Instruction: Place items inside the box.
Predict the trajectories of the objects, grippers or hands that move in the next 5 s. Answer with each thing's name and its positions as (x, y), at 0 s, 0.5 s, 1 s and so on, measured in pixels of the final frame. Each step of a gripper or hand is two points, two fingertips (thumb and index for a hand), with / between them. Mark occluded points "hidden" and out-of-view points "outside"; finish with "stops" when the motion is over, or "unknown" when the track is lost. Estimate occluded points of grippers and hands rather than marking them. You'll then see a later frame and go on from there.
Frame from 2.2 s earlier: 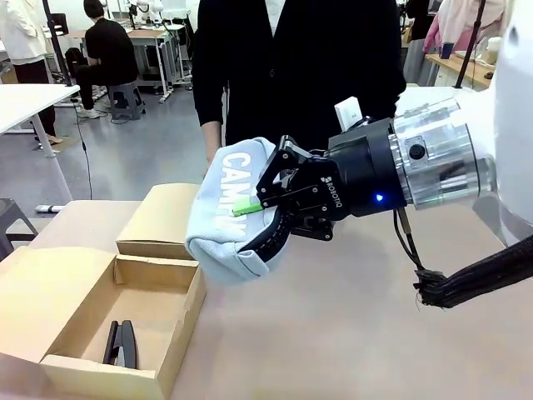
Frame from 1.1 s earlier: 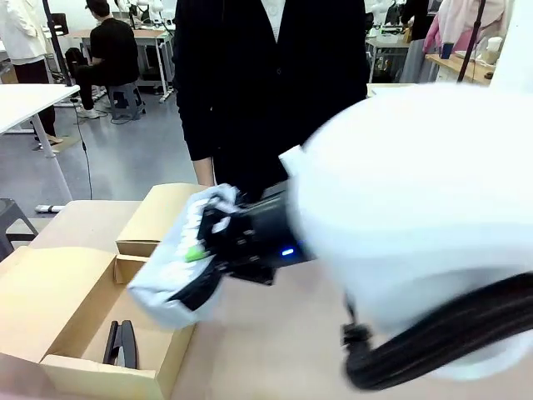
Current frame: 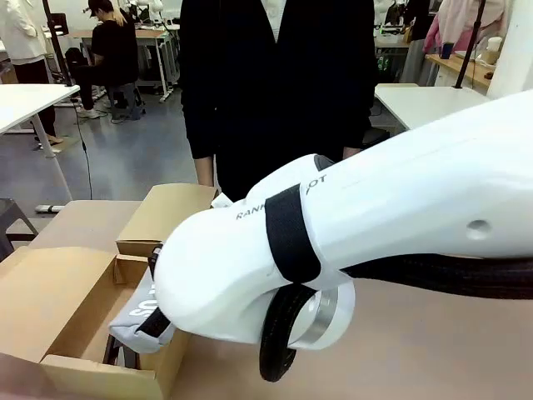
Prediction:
gray zippered pencil case: (157, 298) (152, 300) (134, 308) (117, 312) (107, 313) stops
hand on the left: (217, 204)/(211, 218) (232, 203)/(227, 217) outside outside (251, 208)/(245, 223) (250, 208)/(244, 223) (249, 208)/(243, 222) outside outside outside (252, 209)/(246, 223)
hand on the right: (331, 202)/(336, 217) (348, 201)/(353, 215) (356, 204)/(361, 218) outside outside outside outside outside (352, 209)/(357, 223) outside (355, 209)/(360, 223)
robot's right gripper: (160, 297)/(157, 295) (156, 301)/(154, 299) (140, 305)/(137, 304) (113, 317)/(110, 316) (106, 322)/(104, 321) (128, 327)/(88, 312) (134, 321)/(89, 303) (149, 301)/(99, 278) (161, 263)/(116, 222) (167, 263)/(122, 224) (268, 228)/(244, 180)

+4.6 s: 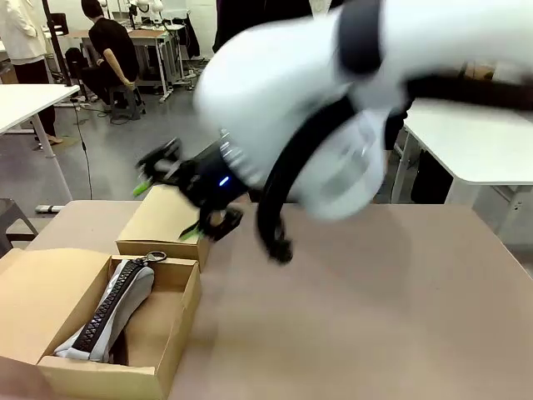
robot's left gripper: outside outside outside outside outside outside (10, 173)/(15, 175) (22, 220)/(28, 182) (26, 222)/(32, 183) outside outside
robot's right gripper: (177, 242)/(136, 199) (295, 239)/(275, 190) (422, 222)/(426, 168) (492, 206)/(514, 155) (484, 202)/(505, 150) stops

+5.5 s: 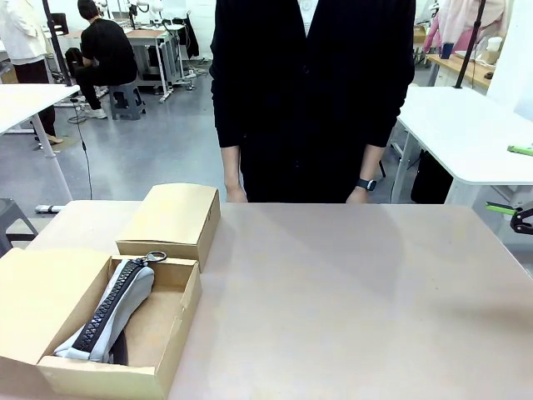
cardboard box with hinged lid: (93, 320) (93, 317) (93, 313) (94, 308) (95, 304) (96, 300) (104, 304) (116, 309) (122, 319) stops
robot's left gripper: outside outside/(9, 265) (2, 298)/(20, 256) outside/(0, 230) (3, 271)/(21, 222) (46, 272)/(67, 227) (62, 279)/(87, 238) (64, 283)/(97, 243) (78, 295)/(113, 254) (98, 292)/(123, 251) (98, 296)/(125, 256)

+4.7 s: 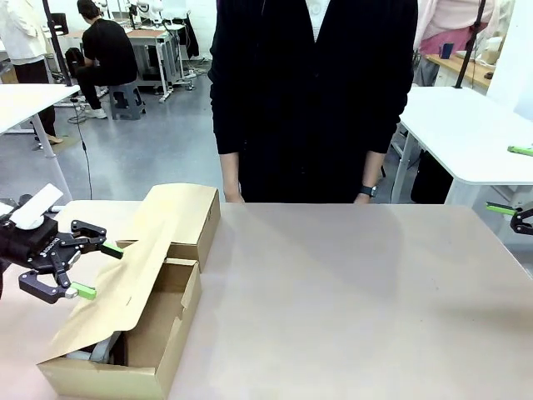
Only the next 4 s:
gray zippered pencil case: (108, 312) (108, 312) (111, 314) (119, 317) hidden hidden hidden hidden hidden
robot's left gripper: (98, 294)/(124, 254) (99, 289)/(124, 250) (121, 271)/(141, 234) (146, 292)/(166, 254) (148, 296)/(168, 258) (143, 290)/(163, 252) (62, 234)/(89, 211) (64, 217)/(71, 234) (74, 217)/(78, 242)

